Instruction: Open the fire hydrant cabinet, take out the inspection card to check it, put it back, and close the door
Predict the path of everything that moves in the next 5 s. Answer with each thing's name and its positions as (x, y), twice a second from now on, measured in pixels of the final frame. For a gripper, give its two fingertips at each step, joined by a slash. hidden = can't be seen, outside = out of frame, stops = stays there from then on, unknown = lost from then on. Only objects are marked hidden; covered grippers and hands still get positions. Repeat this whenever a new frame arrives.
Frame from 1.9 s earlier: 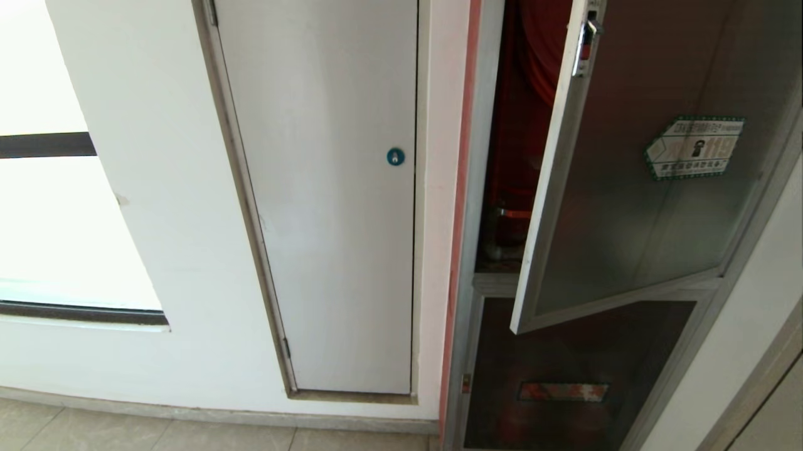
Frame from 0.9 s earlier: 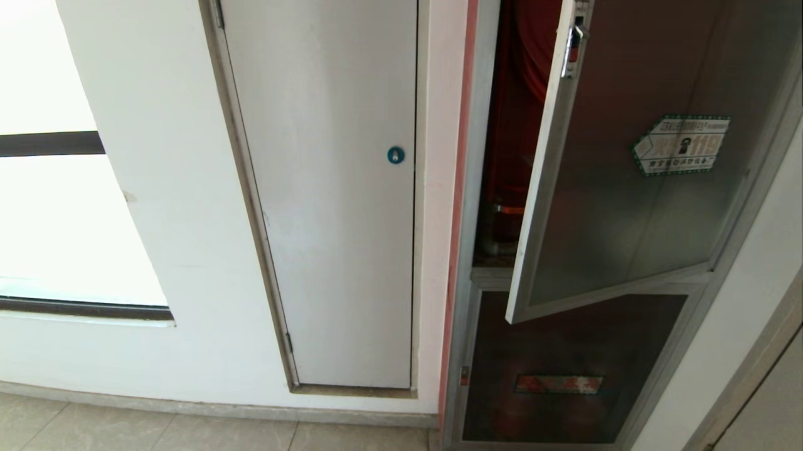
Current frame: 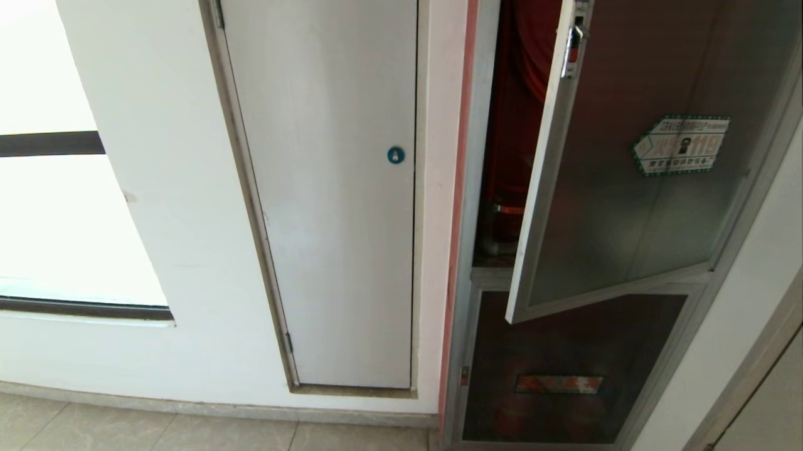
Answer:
robot's right gripper: outside outside outside outside outside (802, 331)/outside (669, 238)/(669, 238) (600, 211)/(600, 211) (544, 183)/(545, 183) (519, 144)/(520, 144) (520, 137)/(521, 137)

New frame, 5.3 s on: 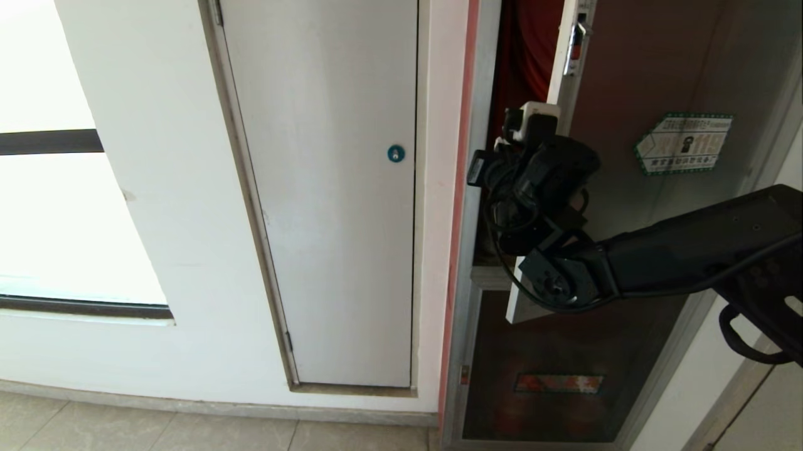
frosted glass cabinet door: (645, 133) (645, 133) (645, 133) (647, 133) (658, 137) (678, 144) (705, 161) (733, 192) (755, 236) (767, 279) (772, 258)
robot's right gripper: (518, 138)/(519, 138) (523, 143)/(524, 144) (528, 143)/(529, 143) (546, 137)/(547, 138) (557, 141)/(558, 141) (586, 139)/(587, 139) (636, 128)/(637, 128) (715, 115)/(716, 116) outside outside outside

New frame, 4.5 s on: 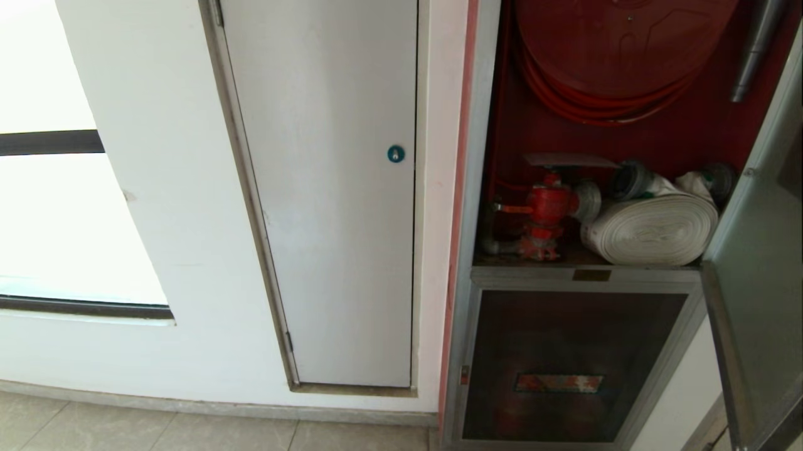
frosted glass cabinet door: (768, 282) (772, 256) (774, 240) (774, 230) stops

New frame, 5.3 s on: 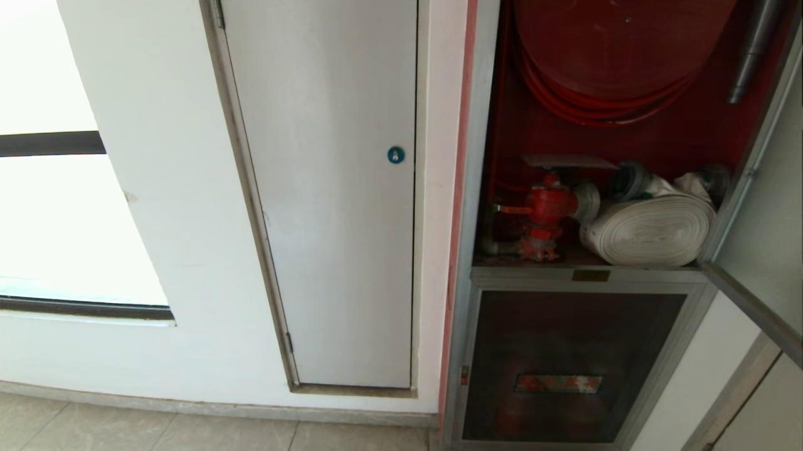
laminated inspection card: (571, 160) (571, 160) (571, 160) (571, 160) (571, 160) (593, 170) (619, 181) (644, 192) (693, 214) (712, 223) (726, 230)

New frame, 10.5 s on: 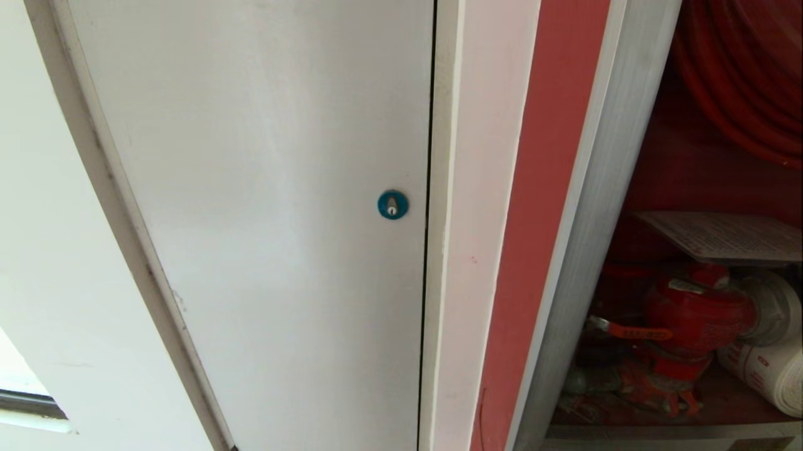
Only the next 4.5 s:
laminated inspection card: (739, 237) (739, 237) (739, 237) (739, 237) (734, 235) (740, 230) (758, 233) (771, 210) (776, 182) (780, 190)

